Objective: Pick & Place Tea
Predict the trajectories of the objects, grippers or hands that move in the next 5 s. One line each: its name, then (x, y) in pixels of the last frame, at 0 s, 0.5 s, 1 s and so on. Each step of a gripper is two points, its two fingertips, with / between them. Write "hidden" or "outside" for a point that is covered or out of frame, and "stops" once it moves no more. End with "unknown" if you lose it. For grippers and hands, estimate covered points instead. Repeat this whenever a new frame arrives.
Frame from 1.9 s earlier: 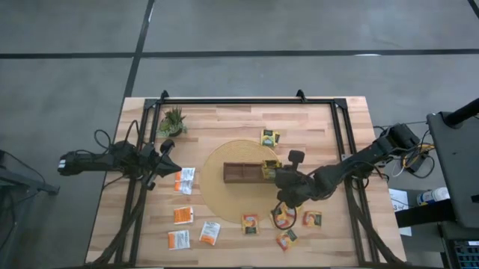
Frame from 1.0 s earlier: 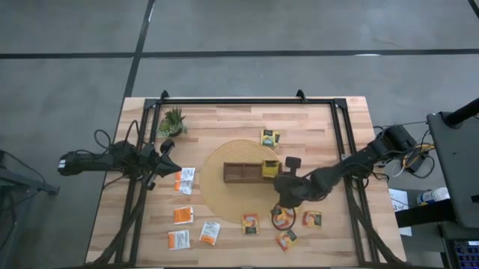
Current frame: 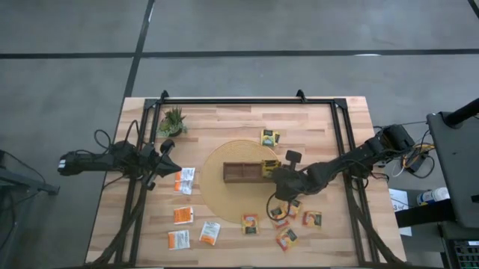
robot's right gripper: (275, 171)/(275, 170) (274, 174)/(276, 167) (276, 154)/(280, 144) (278, 122)/(284, 114) (271, 124)/(274, 117) (266, 128)/(269, 122) (262, 134)/(265, 128) (266, 136)/(268, 131) (269, 132)/(269, 131) stops

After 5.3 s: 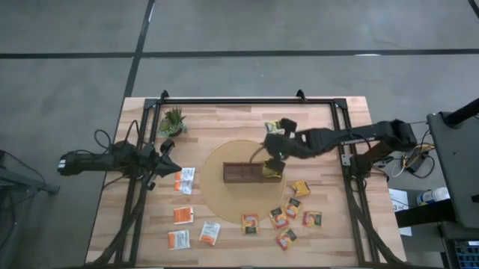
robot's right gripper: (270, 142)/(270, 142) (271, 162)/(271, 161) (274, 167)/(275, 167) (275, 165)/(275, 165) (275, 168)/(275, 168) (273, 167)/(273, 167) (272, 169)/(273, 165) (272, 171)/(273, 165) (273, 159)/(273, 158) (271, 167)/(271, 167) (271, 158)/(271, 158)

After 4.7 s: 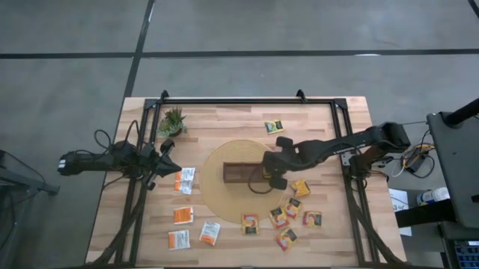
robot's right gripper: (270, 164)/(270, 163) (272, 154)/(272, 154) (275, 134)/(275, 134) (277, 114)/(277, 114) (281, 107)/(281, 107) (281, 112)/(283, 108) (280, 113)/(284, 108) (279, 118)/(283, 113) (276, 123)/(280, 119) (277, 126)/(280, 122) (283, 120)/(283, 120)

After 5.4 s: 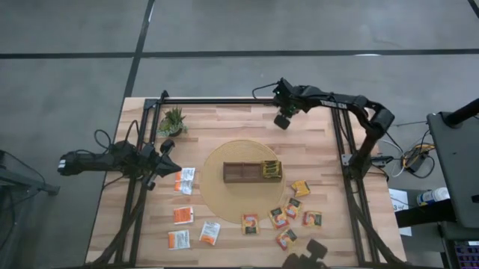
yellow tea bag with black label: hidden hidden hidden (271, 155) (271, 165) stops
robot's right gripper: (284, 112)/(284, 112) (281, 118)/(281, 118) (279, 134)/(279, 134) (275, 152)/(275, 151) (277, 159)/(277, 159) (276, 161)/(276, 160) (276, 161)/(276, 161) (272, 164)/(272, 164) (273, 168)/(273, 167) (272, 175)/(272, 175) (272, 176)/(272, 176)

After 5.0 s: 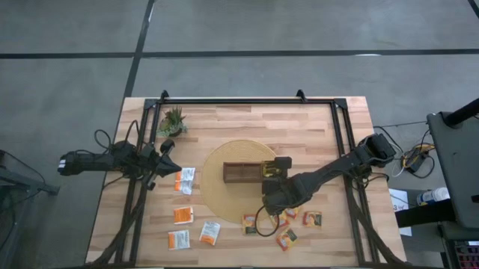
robot's right gripper: (272, 176)/(272, 176) (272, 178)/(272, 174) (269, 179)/(270, 173) (264, 171)/(265, 166) (266, 171)/(267, 167) (269, 171)/(269, 168) (269, 168)/(269, 165) (273, 171)/(274, 168) (273, 170)/(274, 167) (275, 170)/(276, 167) (270, 176)/(270, 173)

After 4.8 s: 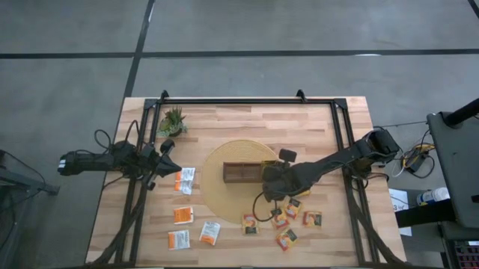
robot's right gripper: (273, 171)/(274, 168) (271, 177)/(271, 174) (271, 175)/(271, 175) (273, 175)/(273, 175) (271, 176)/(271, 176) (271, 178)/(271, 176) (271, 180)/(273, 174) (270, 180)/(272, 174) stops

